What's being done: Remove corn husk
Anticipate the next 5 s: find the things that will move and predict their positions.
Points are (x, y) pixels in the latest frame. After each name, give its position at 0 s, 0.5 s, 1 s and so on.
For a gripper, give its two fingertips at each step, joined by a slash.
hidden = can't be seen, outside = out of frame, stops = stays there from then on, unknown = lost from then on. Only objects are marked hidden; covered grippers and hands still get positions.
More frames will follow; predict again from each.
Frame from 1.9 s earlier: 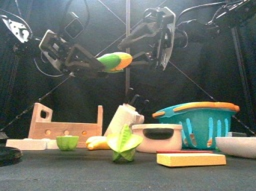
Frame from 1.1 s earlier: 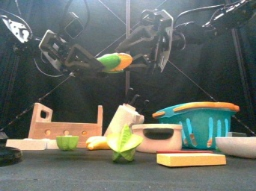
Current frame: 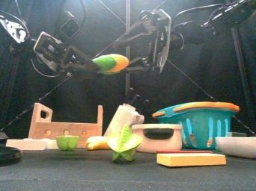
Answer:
yellow toy corn cob: (111, 64) (111, 63) (111, 63) (111, 63) (111, 63) (111, 63) (115, 60) (120, 58) (124, 55) (126, 54) (127, 55)
green corn husk leaf: (104, 63) (104, 63) (104, 62) (104, 61) (104, 62) (104, 62) (108, 60) (113, 57) (117, 54) (120, 52) (120, 53)
robot's left gripper: (104, 71)/(97, 64) (105, 70)/(98, 64) (105, 70)/(98, 64) (105, 68)/(98, 62) (105, 69)/(97, 62) (104, 73)/(99, 62) (88, 54)/(77, 46) (94, 44)/(87, 39) (111, 44)/(112, 52) (109, 39)/(115, 51) (110, 41)/(117, 56)
robot's right gripper: (120, 42)/(121, 65) (120, 44)/(121, 67) (118, 46)/(120, 69) (118, 49)/(120, 68) (117, 48)/(119, 66) (117, 49)/(119, 67) (122, 58)/(129, 77) (126, 43)/(133, 63) (127, 42)/(133, 62) (129, 40)/(135, 60) (129, 40)/(135, 60)

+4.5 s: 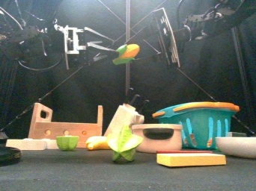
yellow toy corn cob: (126, 54) (127, 55) (127, 56) (128, 56) (128, 57) (129, 57) (129, 58) (129, 59) (129, 59) (129, 58) (133, 62)
green corn husk leaf: (120, 52) (120, 53) (121, 53) (121, 54) (121, 54) (121, 54) (121, 55) (122, 55) (124, 53) (124, 53) (128, 57)
robot's left gripper: (109, 39)/(115, 52) (110, 41)/(117, 56) (113, 42)/(119, 57) (115, 44)/(121, 58) (114, 44)/(121, 60) (116, 46)/(122, 63) (116, 48)/(121, 61) (116, 48)/(121, 61) (116, 52)/(118, 58) (115, 55)/(117, 59) (115, 43)/(121, 62)
robot's right gripper: (129, 40)/(135, 60) (129, 40)/(135, 60) (129, 40)/(135, 60) (129, 40)/(135, 60) (129, 41)/(135, 61) (129, 41)/(135, 62) (130, 43)/(136, 64) (130, 43)/(136, 64) (130, 44)/(137, 64) (131, 46)/(137, 63) (136, 50)/(141, 67)

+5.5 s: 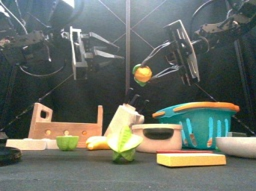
yellow toy corn cob: (142, 74) (147, 70) (143, 77) (140, 79) (139, 78) (139, 78) (139, 78) (139, 79) (138, 79) (135, 78) (132, 77)
green corn husk leaf: (137, 69) (142, 64) (138, 70) (135, 70) (133, 70) (133, 69) (134, 67) (136, 64) (136, 63) (135, 62) (134, 62)
robot's left gripper: (112, 44)/(119, 58) (115, 50)/(115, 57) (123, 56)/(125, 64) (127, 61)/(131, 71) (126, 63)/(131, 72) (126, 63)/(131, 71) (127, 63)/(131, 71) (126, 62)/(130, 70) (126, 59)/(130, 66) (129, 59)/(132, 63) (126, 58)/(129, 62)
robot's right gripper: (145, 61)/(152, 77) (150, 61)/(155, 76) (147, 66)/(152, 81) (142, 65)/(147, 81) (142, 63)/(147, 79) (142, 63)/(146, 79) (143, 64)/(148, 80) (143, 68)/(149, 84) (141, 66)/(147, 82) (142, 68)/(146, 80) (142, 68)/(146, 81)

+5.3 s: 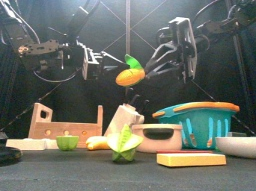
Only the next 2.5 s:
yellow toy corn cob: (130, 77) (132, 68) (136, 61) (138, 64) (139, 68) (139, 71)
green corn husk leaf: (133, 62) (132, 54) (135, 48) (137, 50) (136, 53) (132, 57)
robot's left gripper: (122, 63)/(126, 66) (122, 54)/(127, 54) (125, 51)/(130, 49) (127, 53)/(132, 51) (126, 50)/(136, 48) (127, 52)/(136, 51)
robot's right gripper: (148, 57)/(151, 72) (149, 44)/(152, 68) (136, 48)/(140, 70) (135, 50)/(138, 68) (136, 57)/(140, 75) (135, 59)/(140, 77)

